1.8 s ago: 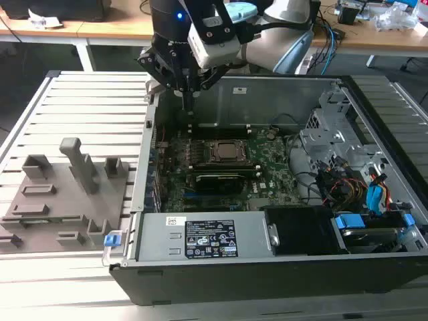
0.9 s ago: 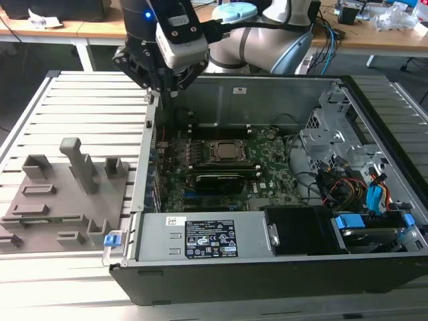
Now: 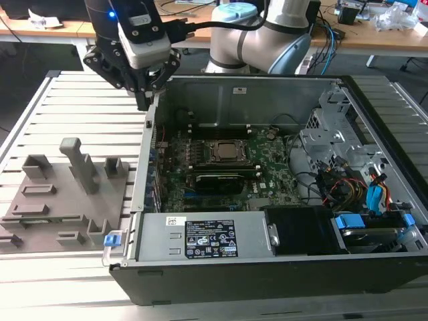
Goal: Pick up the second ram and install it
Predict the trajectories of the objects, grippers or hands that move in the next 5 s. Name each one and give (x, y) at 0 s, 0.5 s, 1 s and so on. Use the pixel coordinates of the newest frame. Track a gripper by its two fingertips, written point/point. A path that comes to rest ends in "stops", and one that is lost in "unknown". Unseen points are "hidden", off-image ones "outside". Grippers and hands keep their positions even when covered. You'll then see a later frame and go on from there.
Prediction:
gripper: (142, 116)/(142, 116) (130, 116)/(130, 116) (118, 116)/(118, 116) (108, 117)/(107, 117) (98, 117)/(97, 117) (92, 117)/(91, 117) (81, 118)/(81, 118) (76, 118)/(76, 118) (69, 118)/(69, 118) (60, 119)/(59, 119) (50, 120)/(50, 120)

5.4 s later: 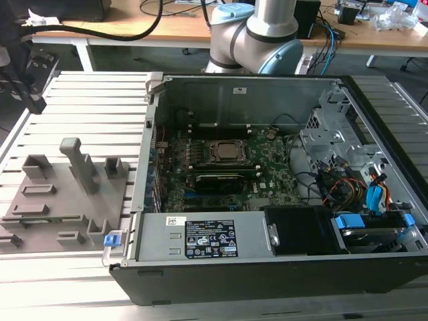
gripper: (42, 120)/(42, 120) (32, 121)/(32, 121) (26, 121)/(25, 121) (21, 125)/(20, 125) (18, 132)/(18, 132) (17, 136)/(17, 136) (12, 146)/(12, 146) (13, 151)/(13, 151) (19, 151)/(18, 151) stops

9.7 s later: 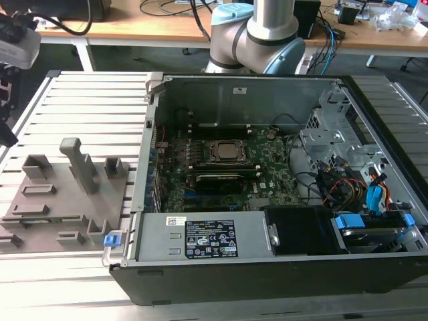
gripper: (19, 153)/(18, 153) (18, 153)/(18, 153) (18, 153)/(18, 153) (18, 153)/(18, 153) (17, 153)/(17, 153) (17, 153)/(17, 153) (17, 153)/(17, 153) (20, 148)/(15, 158) (22, 151)/(17, 162) (24, 153)/(19, 164) (26, 156)/(21, 167)

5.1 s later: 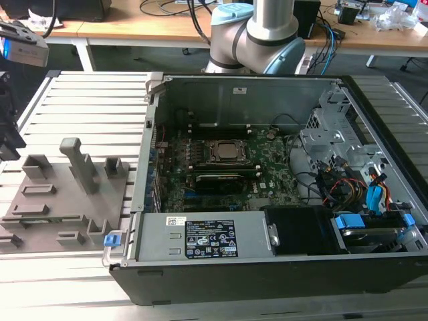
gripper: (26, 157)/(22, 167) (28, 160)/(24, 170) (31, 164)/(27, 174) (33, 167)/(29, 177) (35, 170)/(32, 180) (38, 173)/(34, 183) (39, 175)/(35, 185) (41, 178)/(37, 188) (42, 180)/(39, 190) (44, 182)/(40, 192) (44, 183)/(41, 193)

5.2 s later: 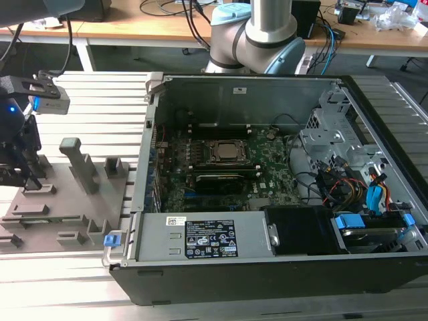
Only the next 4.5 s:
gripper: (45, 184)/(42, 194) (46, 186)/(43, 196) (47, 188)/(44, 198) (49, 190)/(46, 200) (50, 193)/(47, 203) (48, 203)/(45, 213) (49, 208)/(46, 218) (51, 210)/(48, 220) (53, 214)/(50, 224) (51, 216)/(48, 226)

